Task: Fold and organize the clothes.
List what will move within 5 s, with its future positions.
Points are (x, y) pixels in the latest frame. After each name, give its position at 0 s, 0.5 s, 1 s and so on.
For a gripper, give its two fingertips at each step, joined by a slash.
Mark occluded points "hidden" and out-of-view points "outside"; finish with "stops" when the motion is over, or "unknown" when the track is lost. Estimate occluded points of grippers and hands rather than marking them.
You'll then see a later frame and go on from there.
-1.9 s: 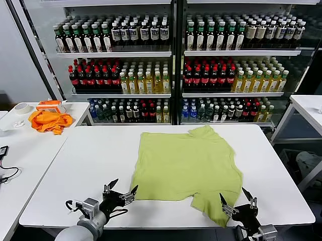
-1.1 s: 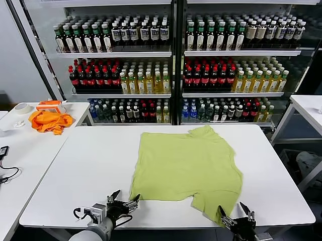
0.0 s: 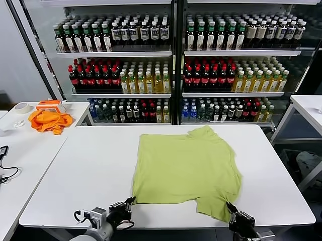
light green T-shirt: (187, 171) (184, 177) (183, 175) (183, 170) (183, 169) (183, 168) (183, 168) (183, 168) (183, 169) (179, 174) (172, 183)
robot's left gripper: (134, 196)/(135, 196) (122, 198)/(123, 198) (121, 188)/(122, 189) (127, 172)/(128, 172) (132, 164)/(133, 165) (128, 164)/(134, 165) (122, 165)/(138, 169) (123, 176)/(136, 179) (130, 182)/(133, 183) (126, 190)/(127, 190) (114, 200)/(115, 200)
robot's right gripper: (230, 205)/(228, 206) (228, 208)/(227, 208) (226, 192)/(225, 192) (225, 187)/(224, 187) (222, 185)/(221, 186) (229, 184)/(219, 185) (238, 190)/(218, 192) (234, 193)/(222, 194) (228, 195)/(226, 195) (225, 201)/(224, 201) (223, 211)/(221, 211)

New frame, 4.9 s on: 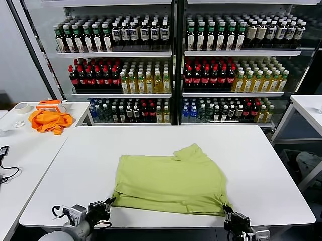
light green T-shirt: (172, 182) (170, 185) (170, 185) (170, 185) (170, 185) (170, 185) (168, 185) (166, 186) (166, 190) (166, 194) (166, 194)
robot's left gripper: (115, 198)/(116, 199) (112, 194)/(119, 197) (109, 172)/(127, 179) (115, 155)/(131, 160) (114, 154)/(130, 159) (118, 158)/(128, 160) (124, 159)/(125, 160) (123, 159)/(124, 159) (123, 168)/(124, 169) (123, 175)/(124, 176) (124, 181)/(125, 181)
robot's right gripper: (223, 209)/(222, 210) (230, 202)/(219, 204) (226, 168)/(206, 171) (211, 147)/(194, 148) (204, 146)/(188, 147) (199, 149)/(189, 149) (196, 149)/(195, 149) (200, 153)/(199, 153) (205, 165)/(203, 165) (209, 175)/(208, 175) (208, 181)/(207, 181)

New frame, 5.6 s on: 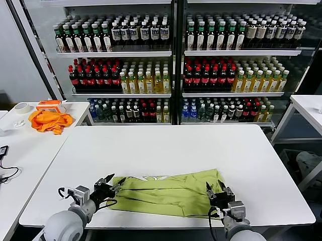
light green T-shirt: (167, 194) (167, 194) (161, 194) (136, 190) (111, 187) (127, 189) (133, 190) stops
robot's left gripper: (115, 174)/(126, 178) (109, 184)/(127, 187) (116, 187)/(123, 188) (93, 181)/(95, 182) (64, 162)/(65, 162) (115, 170)/(116, 170) (144, 173)/(145, 173) (146, 167)/(155, 169) (109, 168)/(128, 172) (99, 178)/(118, 181) (104, 183)/(116, 185)
robot's right gripper: (221, 181)/(207, 184) (230, 180)/(208, 183) (232, 179)/(210, 182) (230, 177)/(208, 180) (232, 171)/(210, 174) (235, 171)/(213, 174) stops

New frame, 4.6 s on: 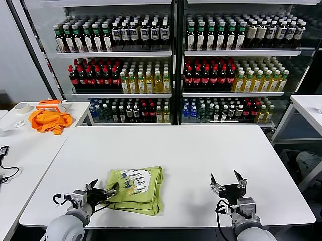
light green T-shirt: (133, 190) (133, 190) (116, 185) (77, 177) (83, 178) (119, 185) (126, 187) (126, 187) (126, 187) (126, 187) (133, 184)
robot's left gripper: (99, 179)/(118, 182) (106, 184)/(116, 185) (106, 177)/(108, 178) (58, 151)/(60, 151) (113, 168)/(114, 168) (146, 170)/(149, 170) (141, 155)/(155, 161) (109, 149)/(129, 158) (105, 153)/(126, 161) (103, 154)/(124, 162) (102, 154)/(123, 162)
robot's right gripper: (234, 173)/(212, 176) (235, 173)/(213, 176) (236, 173)/(214, 176) (233, 171)/(211, 173) (235, 173)/(213, 176) (238, 171)/(216, 174) (217, 170)/(197, 174) (175, 180)/(156, 185) (162, 181)/(144, 187) (151, 187)/(143, 189) (154, 178)/(153, 178)

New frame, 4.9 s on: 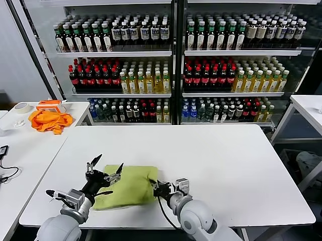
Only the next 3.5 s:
light green T-shirt: (127, 186) (155, 176) (174, 174) (178, 175) stops
robot's left gripper: (103, 154)/(123, 162) (103, 152)/(124, 160) (104, 152)/(124, 160) (106, 151)/(126, 159) (107, 149)/(126, 156) (107, 142)/(126, 148) (105, 138)/(124, 144) (107, 136)/(126, 143)
robot's right gripper: (151, 182)/(149, 182) (178, 167)/(176, 168) (198, 168)/(196, 169) (215, 164)/(205, 167) (237, 145)/(217, 150) (249, 141)/(228, 144) stops

